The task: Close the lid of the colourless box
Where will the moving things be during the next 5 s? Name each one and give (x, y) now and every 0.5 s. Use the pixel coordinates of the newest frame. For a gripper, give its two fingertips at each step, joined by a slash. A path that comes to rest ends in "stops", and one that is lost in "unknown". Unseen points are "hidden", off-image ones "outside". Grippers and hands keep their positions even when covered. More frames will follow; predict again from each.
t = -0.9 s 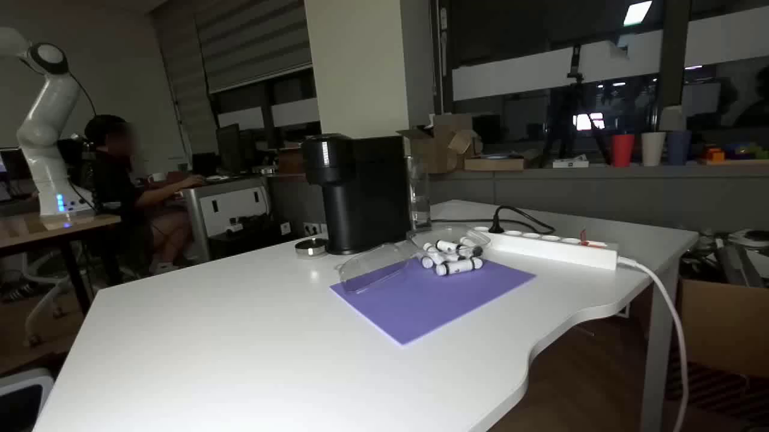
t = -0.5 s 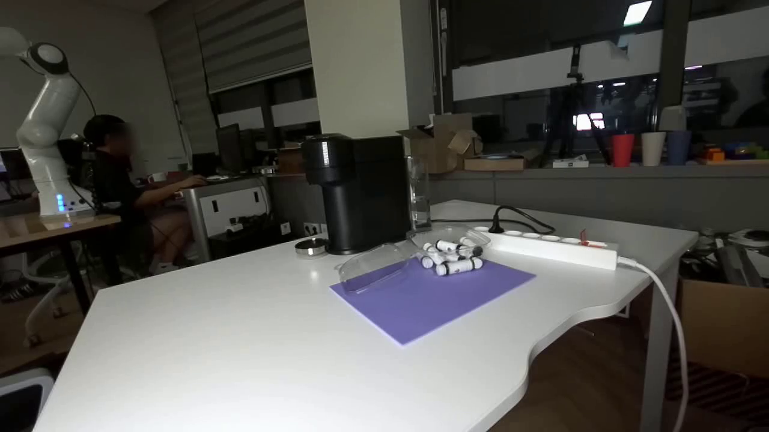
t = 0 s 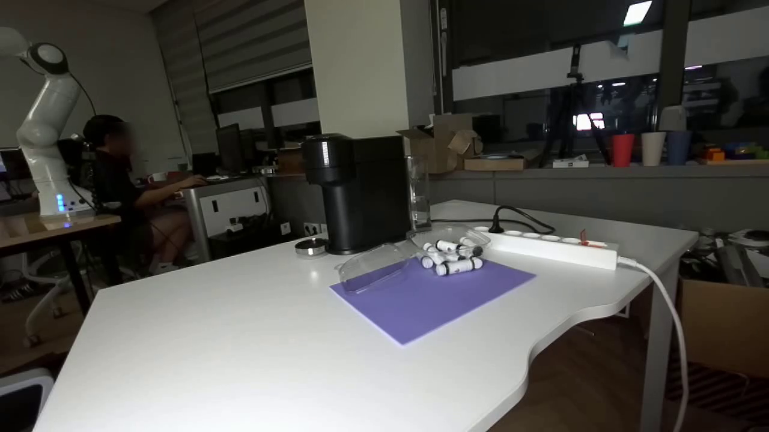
black robot gripper: outside (621, 83)/(608, 55) (548, 137)/(535, 110) (486, 134)/(476, 111) (474, 131)/(465, 109) (468, 139)/(461, 119) (453, 168)/(449, 151) (428, 227)/(424, 210) (409, 269)/(404, 254) (399, 285)/(391, 277) (388, 293)/(377, 290)

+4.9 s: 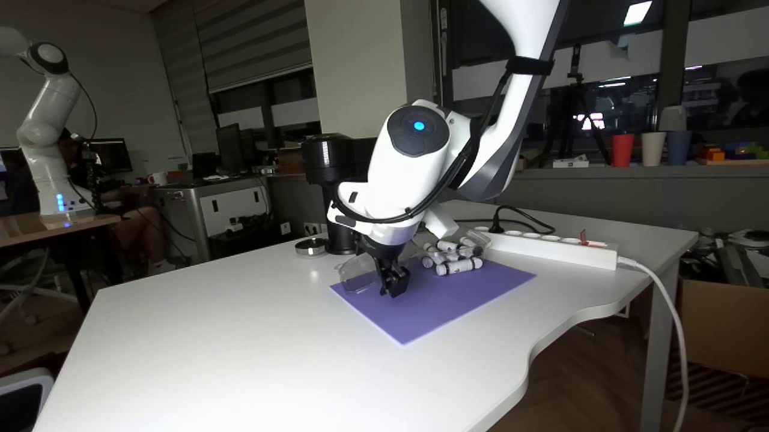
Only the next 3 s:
clear plastic box lid: (376, 266) (377, 254) (379, 241) (401, 222) (426, 229) (446, 235) (446, 235)
black robot gripper: (393, 296)/(382, 294) (373, 283)/(363, 278) (353, 270)/(344, 262) (378, 240)/(371, 233) (426, 202)/(420, 199) (472, 173)/(467, 172) (503, 181)/(499, 180)

